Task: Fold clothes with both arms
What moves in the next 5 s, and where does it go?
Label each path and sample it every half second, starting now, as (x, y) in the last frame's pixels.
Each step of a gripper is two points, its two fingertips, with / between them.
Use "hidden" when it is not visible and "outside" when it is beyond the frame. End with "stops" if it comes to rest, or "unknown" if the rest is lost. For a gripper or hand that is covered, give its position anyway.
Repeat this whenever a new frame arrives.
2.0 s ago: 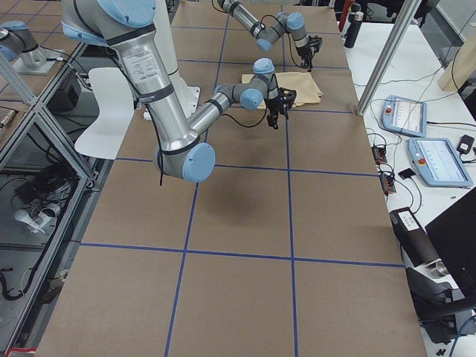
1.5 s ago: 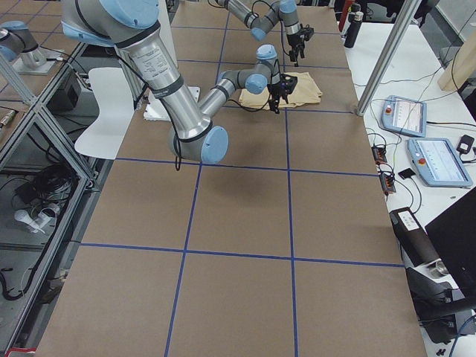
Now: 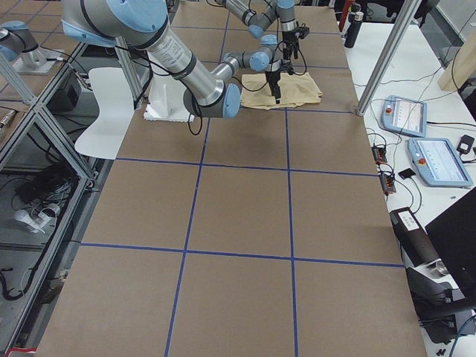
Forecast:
robot's left gripper: (296, 59)/(289, 66) (296, 59)/(289, 66) (296, 59)/(289, 66) (296, 59)/(290, 66) (295, 59)/(289, 66) (286, 57)/(281, 63) (258, 69)/(256, 75) (250, 75)/(249, 81) (249, 76)/(248, 80) stops
robot's right gripper: (273, 96)/(278, 104) (272, 99)/(277, 106) (273, 102)/(278, 108) (274, 108)/(280, 113) (276, 109)/(282, 115) (276, 101)/(278, 112) (274, 100)/(272, 113) stops

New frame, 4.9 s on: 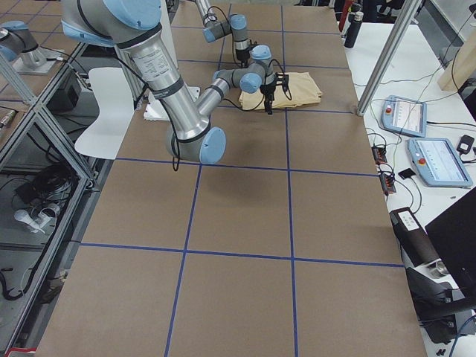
pale yellow garment: (280, 90) (280, 90) (280, 90) (280, 90) (280, 90) (280, 90) (280, 90) (280, 90) (280, 89) (271, 90) (259, 92)
robot's left gripper: (247, 78)/(246, 81) (247, 79)/(246, 80) (246, 80)/(246, 80) (246, 79)/(246, 80) (246, 79)/(246, 79) (246, 79)/(246, 79) (246, 79)/(246, 79) (246, 79)/(246, 79) (246, 78)/(246, 78) (242, 76)/(242, 76) (224, 72)/(224, 72)
robot's right gripper: (272, 101)/(270, 114) (267, 98)/(262, 111) (261, 97)/(253, 108) (259, 96)/(249, 105) (254, 97)/(244, 105) (253, 99)/(244, 105) (254, 98)/(245, 105) (252, 99)/(248, 102) (250, 100)/(250, 100) (245, 96)/(244, 97) (219, 89)/(218, 89)

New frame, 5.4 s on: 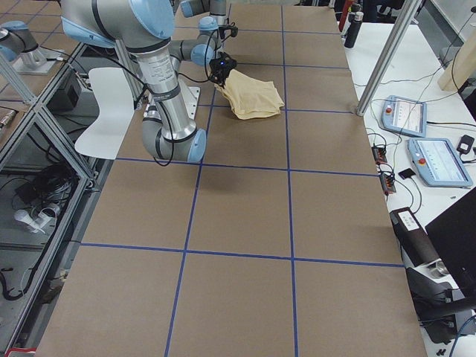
pale yellow garment: (249, 93) (254, 94) (259, 96) (262, 97) (263, 98) stops
robot's left gripper: (216, 65)/(216, 65) (228, 71)/(228, 71) (251, 70)/(251, 70) (266, 73)/(266, 73) (271, 75)/(271, 75) (277, 69)/(276, 72) (287, 52)/(281, 59) stops
robot's right gripper: (224, 87)/(223, 88) (245, 87)/(245, 88) (263, 92)/(263, 93) (268, 94)/(267, 95) (271, 98)/(271, 99) (280, 91)/(276, 97) (273, 78)/(265, 89) (260, 90)/(256, 100) (270, 97)/(269, 107) (294, 97)/(294, 107) (302, 95)/(302, 106)

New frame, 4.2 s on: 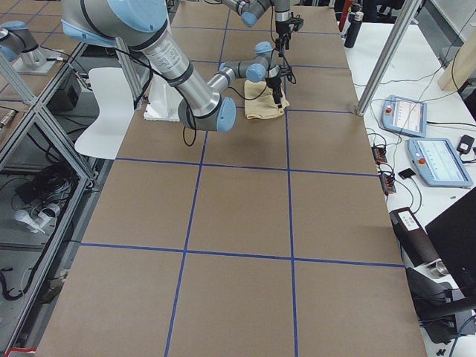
robot's left gripper: (287, 50)/(281, 57) (287, 50)/(280, 57) (284, 47)/(278, 54) (278, 40)/(273, 47) (281, 24)/(278, 32) (281, 10)/(279, 17) outside/(274, 2) outside outside stops
robot's right gripper: (281, 98)/(281, 107) (299, 96)/(299, 106) (303, 99)/(302, 111) (299, 125)/(300, 138) (290, 178)/(295, 196) (266, 218)/(271, 242) (261, 221)/(265, 246) (261, 223)/(265, 248) stops

